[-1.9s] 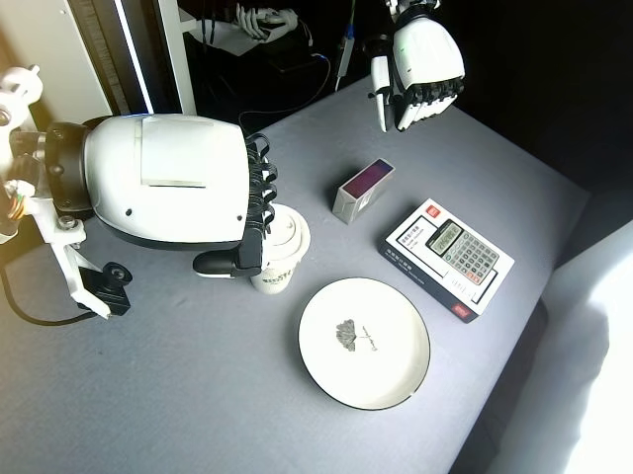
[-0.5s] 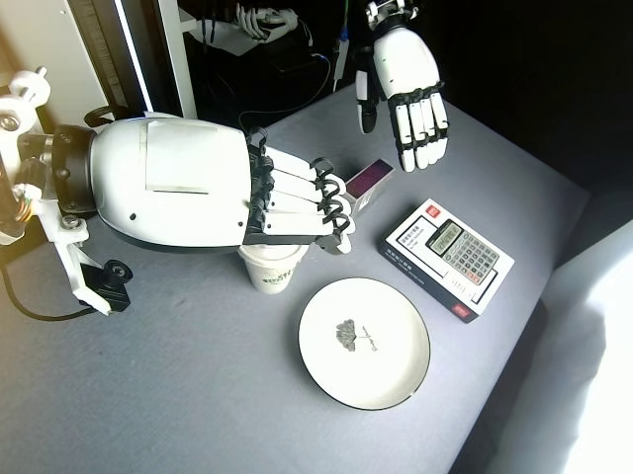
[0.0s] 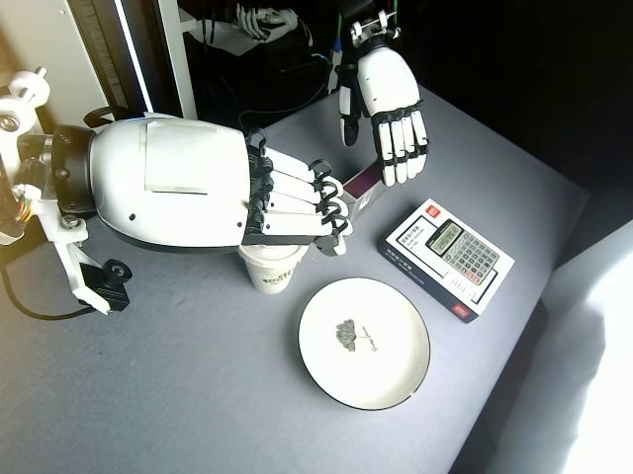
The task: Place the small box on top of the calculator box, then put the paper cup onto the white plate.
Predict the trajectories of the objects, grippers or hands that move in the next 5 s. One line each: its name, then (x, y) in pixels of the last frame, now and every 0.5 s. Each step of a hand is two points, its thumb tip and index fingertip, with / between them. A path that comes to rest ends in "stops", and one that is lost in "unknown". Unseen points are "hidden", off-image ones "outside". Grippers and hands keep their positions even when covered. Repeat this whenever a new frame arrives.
small purple and white box: (363, 191) (363, 191) (363, 191) (360, 189) (357, 187) (360, 185) (383, 191) (403, 204) (423, 220) (436, 229) (439, 234)
right robot hand: (349, 143)/(390, 184) (347, 153)/(387, 193) (357, 170)/(394, 207) (356, 171)/(384, 202) (355, 172)/(374, 197) (361, 171)/(374, 194) (385, 173)/(399, 199) (408, 183)/(421, 212) (428, 199)/(439, 227) (433, 209)/(453, 242) (427, 216)/(460, 254)

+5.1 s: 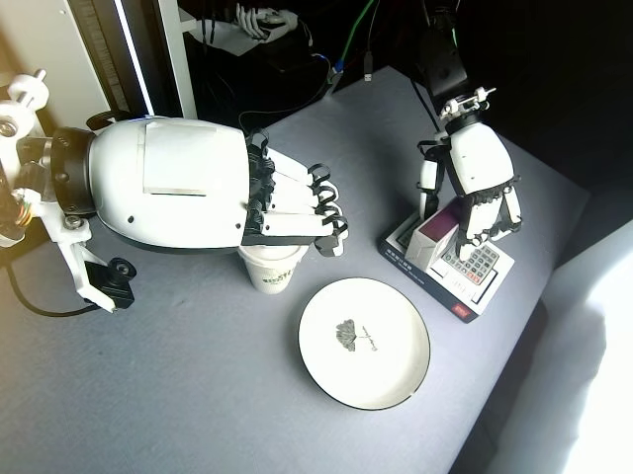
white paper cup with lid: (275, 249) (275, 249) (275, 249) (275, 249) (275, 249) (275, 249) (274, 248) (272, 247) (271, 246) hidden (347, 247)
left robot hand: (277, 203)/(334, 196) (302, 188)/(373, 173) (282, 193)/(357, 181) (274, 197)/(349, 182) (259, 207)/(341, 202) (249, 220)/(335, 221) (248, 223)/(331, 224) (250, 224)/(327, 223) (251, 225)/(322, 222) (269, 223)/(342, 227) (312, 223)/(389, 238)
right robot hand: (426, 217)/(462, 257) (418, 219)/(492, 262) (413, 193)/(500, 236) (362, 135)/(411, 184) (331, 102)/(357, 150) (323, 98)/(341, 148) (320, 97)/(337, 148) (318, 98)/(335, 149) stops

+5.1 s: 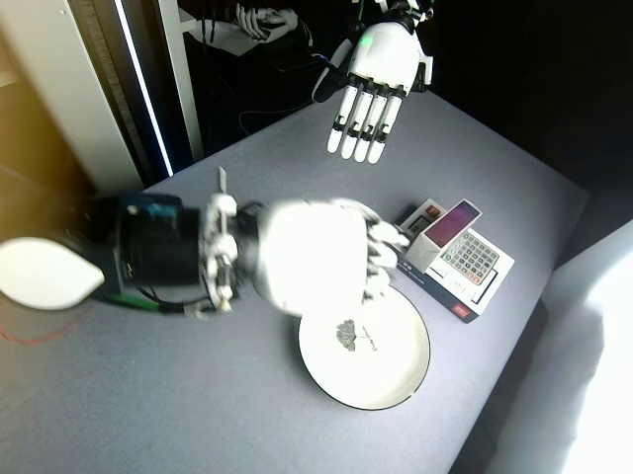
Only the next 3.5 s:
white paper cup with lid: (347, 247) (370, 290) (372, 301) (382, 307) (387, 309) (384, 306) (379, 302) (378, 301)
left robot hand: (323, 223)/(402, 241) (342, 275)/(430, 293) (342, 287)/(435, 305) (353, 289)/(440, 323) (358, 284)/(453, 335) (346, 275)/(452, 337) (328, 265)/(438, 338) (281, 249)/(405, 322)

